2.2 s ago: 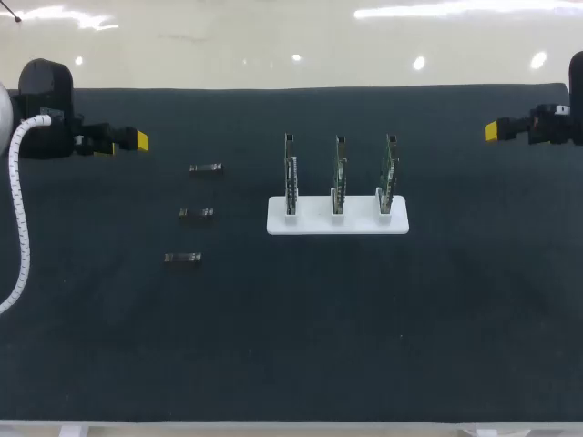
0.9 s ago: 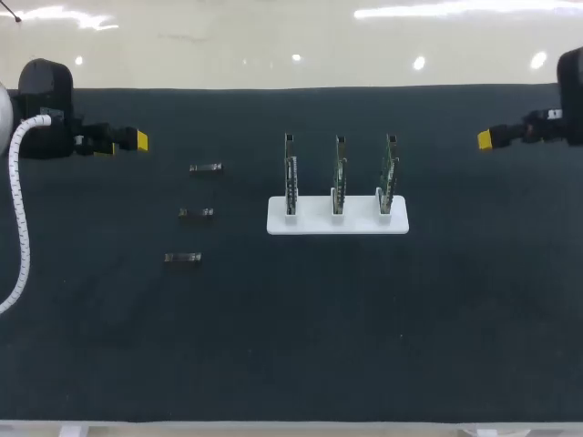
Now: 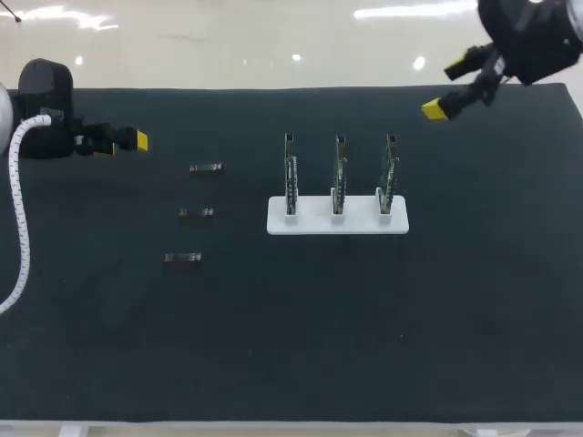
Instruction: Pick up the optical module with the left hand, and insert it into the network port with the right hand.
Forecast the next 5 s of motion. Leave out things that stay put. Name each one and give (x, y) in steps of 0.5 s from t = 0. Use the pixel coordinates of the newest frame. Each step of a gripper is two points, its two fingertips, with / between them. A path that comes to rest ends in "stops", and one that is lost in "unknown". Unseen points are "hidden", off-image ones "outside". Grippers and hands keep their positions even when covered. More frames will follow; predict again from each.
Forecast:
robot's left gripper: (107, 150)/(149, 145) (107, 150)/(149, 145) (107, 150)/(149, 145) (107, 150)/(149, 145) (107, 150)/(149, 145) (110, 153)/(152, 151) (101, 167)/(134, 192) (93, 160)/(104, 205) (105, 156)/(96, 207) (138, 175)/(122, 224) (157, 194)/(142, 240)
robot's right gripper: (430, 112)/(450, 77) (386, 111)/(404, 77) (392, 111)/(407, 73) (382, 100)/(377, 61) (367, 95)/(357, 66) stops

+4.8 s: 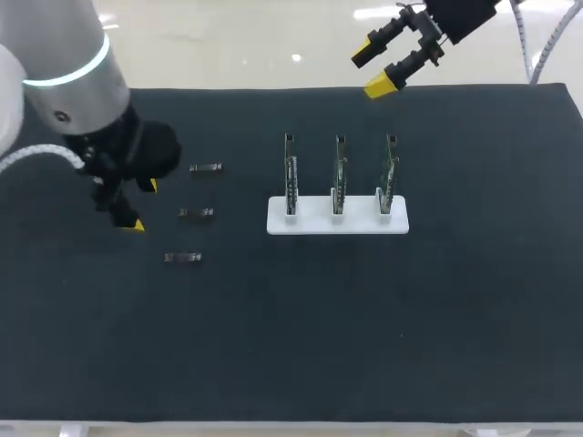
small metal optical module: (183, 258) (183, 258) (183, 258) (183, 258) (183, 258) (183, 258) (182, 242) (179, 216) (169, 172) (163, 161) (190, 141)
robot's left gripper: (151, 186)/(135, 233) (164, 206)/(151, 251) (171, 222)/(160, 265) (174, 228)/(165, 272) (175, 235)/(167, 280) (175, 239)/(168, 279) (175, 249)/(172, 267) (170, 215)/(167, 232) (163, 167)/(155, 183) (157, 160)/(148, 176) (185, 141)/(176, 158)

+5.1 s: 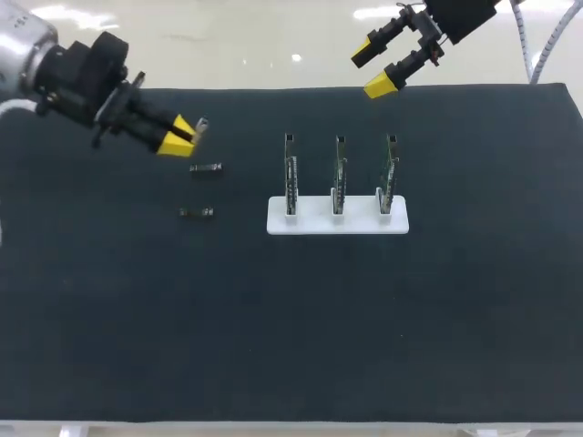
small metal optical module: (197, 136) (236, 125) (274, 120) (287, 115) (289, 107) stops
robot's left gripper: (198, 136)/(189, 154) (241, 125)/(235, 141) (278, 120)/(275, 138) (289, 112)/(287, 130) (290, 106)/(287, 123) stops
robot's right gripper: (368, 93)/(356, 65) (368, 93)/(356, 65) (368, 93)/(356, 65) (368, 93)/(356, 65) (368, 93)/(356, 65) (368, 93)/(356, 65) (358, 84)/(352, 58) (308, 96)/(310, 66) (291, 112)/(302, 71) (285, 102)/(305, 61) (276, 97)/(293, 60)

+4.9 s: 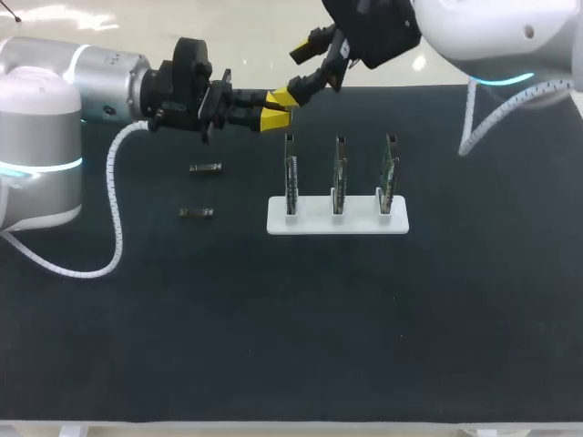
small metal optical module: (289, 106) (289, 106) (289, 106) (289, 106) (288, 103) (287, 100) (286, 99) (278, 94) (274, 92) stops
robot's left gripper: (291, 105)/(287, 121) (291, 105)/(287, 121) (291, 105)/(287, 121) (291, 105)/(287, 121) (292, 102)/(286, 124) (288, 89)/(280, 128) (232, 79)/(223, 119) (192, 84)/(182, 123) (188, 82)/(177, 122) stops
robot's right gripper: (279, 99)/(296, 61) (268, 95)/(286, 59) (278, 104)/(289, 79) (281, 102)/(288, 84) (285, 92)/(287, 86) (284, 89)/(286, 83) (283, 88)/(285, 82) (274, 83)/(275, 78) (269, 80)/(271, 74) stops

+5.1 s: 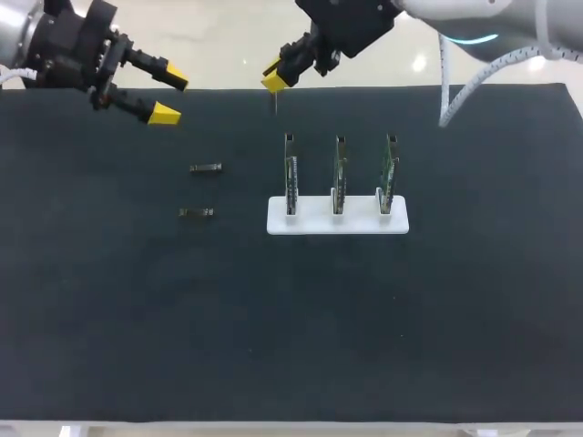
small metal optical module: (273, 96) (283, 113) (289, 119) (288, 119) (285, 119) (286, 120) (287, 121) (289, 123) stops
robot's right gripper: (269, 86)/(270, 80) (280, 108)/(280, 101) (289, 110)/(289, 104) (284, 109)/(284, 103) (281, 109)/(281, 103) (282, 111)/(282, 105) (283, 112)/(283, 106) (285, 114)/(285, 108) stops

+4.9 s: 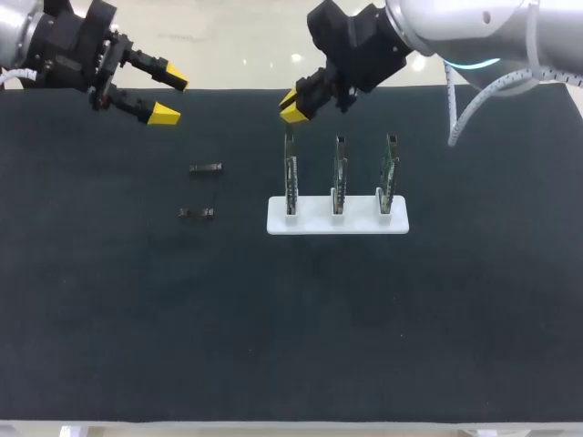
small metal optical module: (289, 127) (289, 127) (289, 128) (290, 129) (290, 131) (290, 139) (290, 143) (290, 143) (289, 146) stops
robot's right gripper: (286, 117)/(286, 111) (285, 118)/(286, 112) (283, 127)/(285, 100) (284, 114)/(286, 103) (284, 108)/(284, 108) (285, 113)/(285, 113) (286, 121)/(286, 120) (287, 126)/(287, 125) (286, 129)/(286, 128) (286, 131)/(286, 131) (286, 133)/(286, 133)

